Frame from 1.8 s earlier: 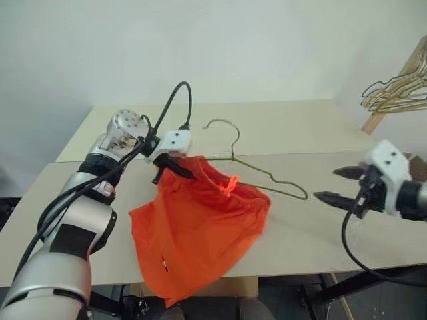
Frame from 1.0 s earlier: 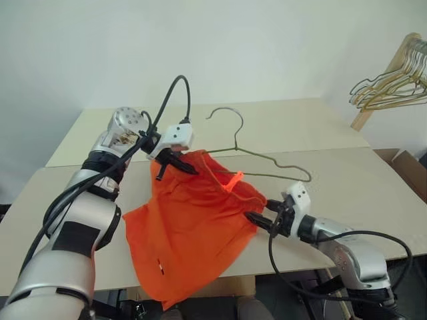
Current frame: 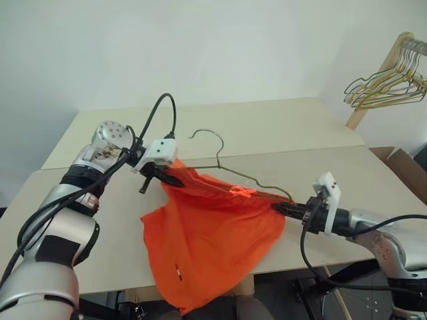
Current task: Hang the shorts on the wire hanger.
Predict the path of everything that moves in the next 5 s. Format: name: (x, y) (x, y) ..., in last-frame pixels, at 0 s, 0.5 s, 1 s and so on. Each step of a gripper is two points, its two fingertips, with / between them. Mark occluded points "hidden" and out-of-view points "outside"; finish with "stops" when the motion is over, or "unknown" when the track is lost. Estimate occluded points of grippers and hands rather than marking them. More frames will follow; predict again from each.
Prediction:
orange shorts: (209, 234) (213, 234) (213, 233) (215, 234) (214, 235) (214, 235) (213, 236) (223, 234) (232, 232) (240, 231) (241, 229)
gold wire hanger: (220, 176) (218, 174) (214, 177) (216, 175) (217, 182) (217, 188) (218, 193) (223, 188) (228, 182) (234, 179) (237, 175)
left gripper: (184, 187)/(183, 184) (183, 185)/(182, 183) (182, 187)/(181, 184) (182, 190)/(181, 187) (180, 191)/(180, 188) (179, 192)/(178, 189) (178, 193)/(177, 190) (184, 191)/(184, 188) (190, 189)/(190, 186) (198, 187)/(197, 185) (199, 186)/(198, 183)
right gripper: (272, 207)/(273, 204) (276, 207)/(277, 205) (275, 209)/(276, 207) (277, 209)/(278, 207) (276, 212)/(277, 210) (275, 214)/(276, 212) (274, 216)/(276, 214) (264, 200)/(269, 188) (254, 183)/(263, 161) (248, 183)/(256, 161) (259, 191)/(264, 179)

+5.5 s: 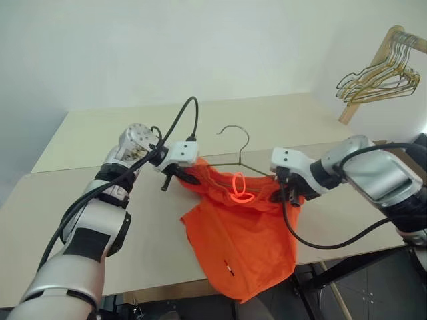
orange shorts: (243, 227) (263, 220) (287, 212) (312, 203) (359, 194) (378, 196) (395, 197) (397, 204) (399, 214) (398, 243) (397, 271)
gold wire hanger: (239, 171) (279, 169) (330, 167) (380, 165) hidden hidden hidden hidden hidden hidden hidden
left gripper: (200, 184)/(199, 181) (219, 164)/(214, 155) (243, 139)/(232, 123) (268, 114)/(250, 91) (275, 122)/(257, 96) (278, 125)/(259, 99) (280, 128)/(262, 101) (281, 128)/(262, 102) (276, 131)/(257, 105) (250, 142)/(232, 117) (224, 154)/(206, 130)
right gripper: (270, 199)/(272, 196) (294, 201)/(297, 197) (326, 202)/(328, 199) (357, 204)/(359, 201) outside outside outside outside outside outside outside

